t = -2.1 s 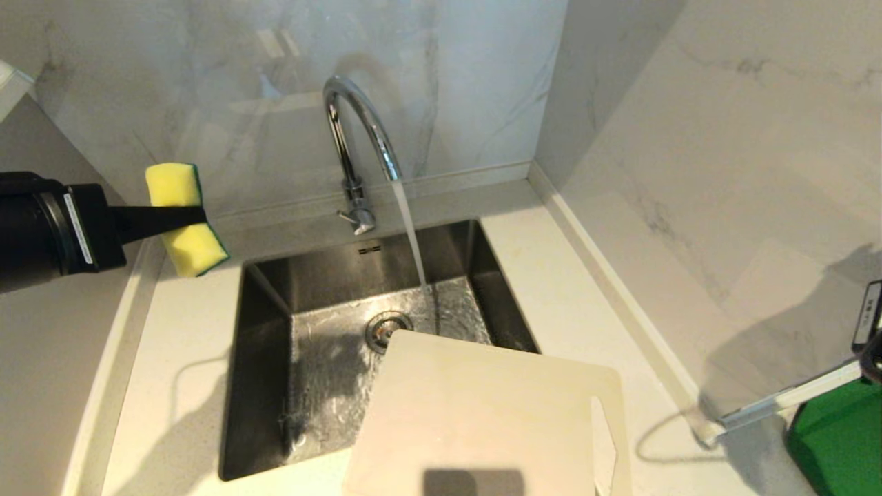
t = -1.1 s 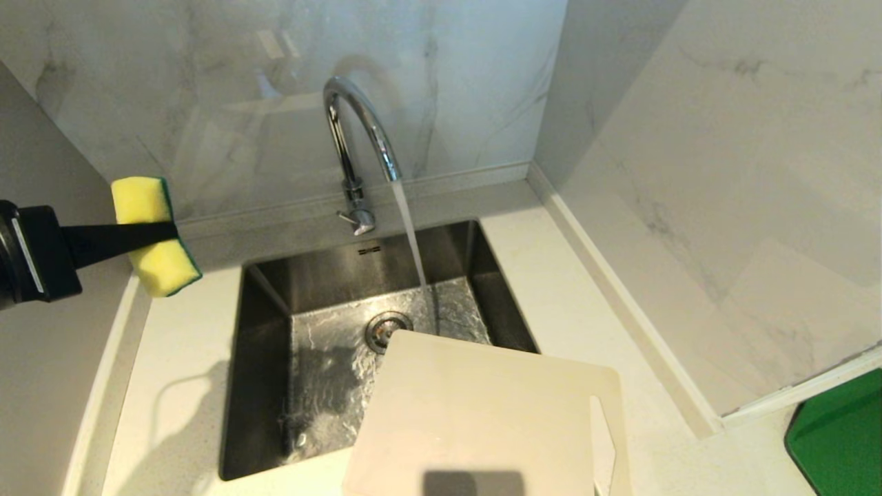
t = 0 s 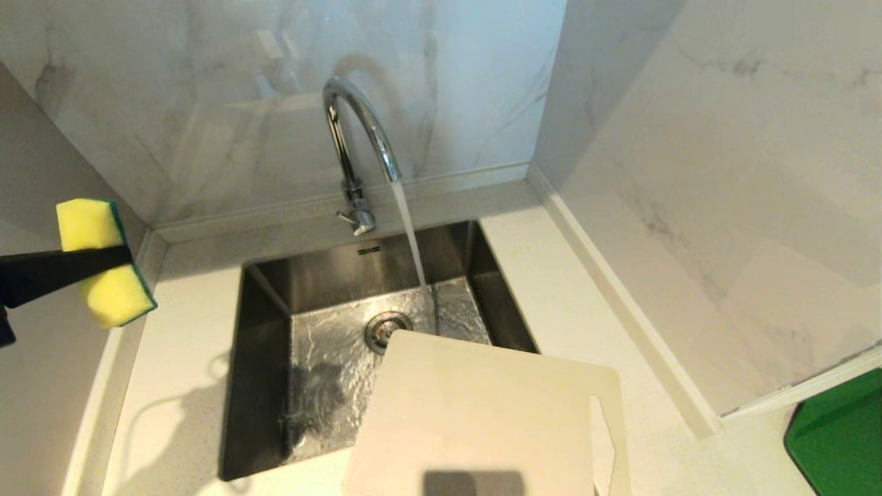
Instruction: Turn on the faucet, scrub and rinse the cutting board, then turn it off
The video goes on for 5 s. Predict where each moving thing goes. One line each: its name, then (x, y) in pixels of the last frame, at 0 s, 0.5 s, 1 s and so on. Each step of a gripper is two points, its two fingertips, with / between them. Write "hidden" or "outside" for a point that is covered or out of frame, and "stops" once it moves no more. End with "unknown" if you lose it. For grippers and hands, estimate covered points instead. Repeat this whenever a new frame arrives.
yellow and green sponge: (105, 263) (110, 272) (120, 288) (175, 328) (178, 369) (162, 384) (153, 382) (156, 381) (160, 386) stops
robot's left gripper: (135, 259)/(137, 259) (134, 257)/(135, 257) (148, 282)/(149, 283) (206, 336)/(208, 337) (197, 368)/(198, 368) (171, 384)/(173, 384) (160, 380)/(162, 380) (160, 377)/(164, 376) (136, 381)/(181, 373) (131, 374)/(190, 365) (176, 348)/(177, 348)

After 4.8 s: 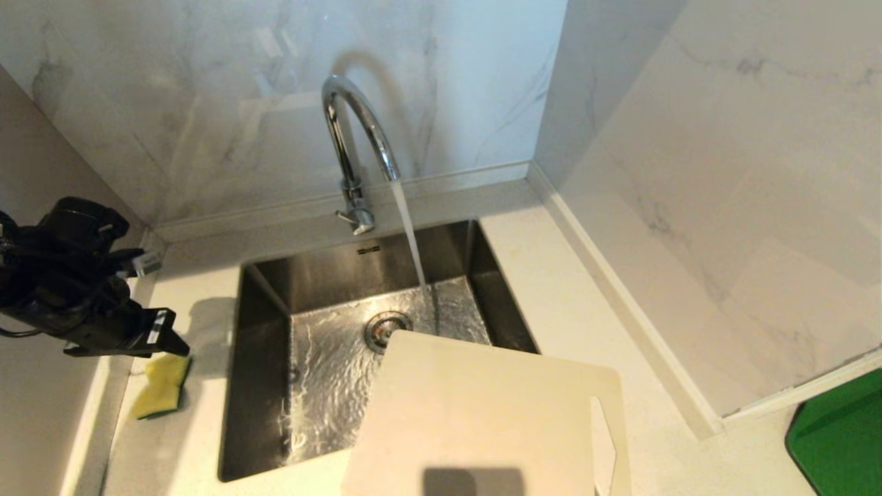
robot's left gripper: (152, 357)/(187, 355) (188, 330)/(189, 330) (236, 293)/(237, 293) (292, 275)/(294, 275) (327, 260)/(328, 260) (336, 238)/(337, 238) (338, 234)/(339, 234) (342, 224)/(343, 224) (342, 224)/(343, 224) (340, 219)/(341, 219) (340, 211)/(341, 212)

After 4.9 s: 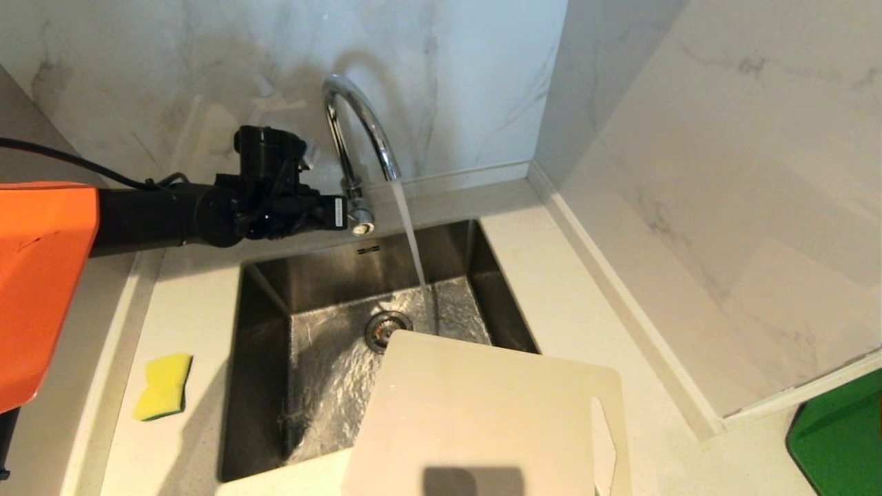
robot's left gripper: (340, 212)/(341, 212) (337, 207)/(338, 207) (331, 193)/(332, 193) (326, 193)/(327, 193) (320, 211)/(321, 211) (330, 216)/(331, 216) (336, 215)/(336, 215) (337, 205)/(338, 205) (339, 194)/(340, 194) stops

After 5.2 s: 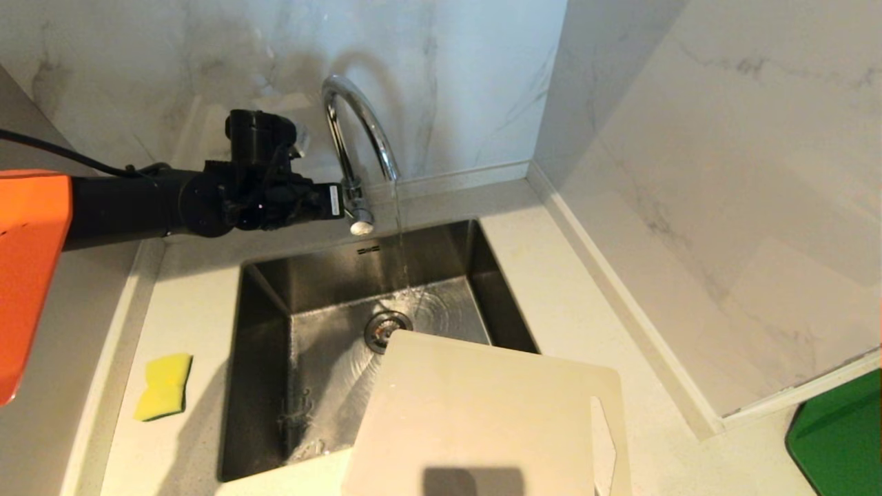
robot's left gripper: (335, 203)/(336, 203) (334, 206)/(335, 206) (339, 214)/(340, 214) (344, 205)/(345, 205) (340, 200)/(341, 200) (336, 202)/(337, 202) (329, 191)/(330, 191) (293, 187)/(294, 187) (174, 211)/(175, 211) (67, 263)/(69, 262) (48, 373)/(50, 373)

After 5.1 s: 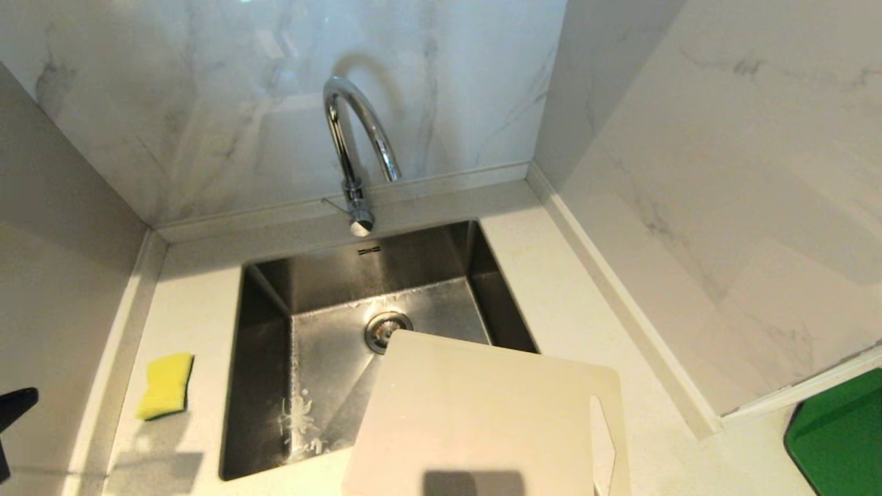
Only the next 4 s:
robot's left gripper: (40, 396)/(42, 396) (13, 479)/(15, 479) outside outside outside outside stops

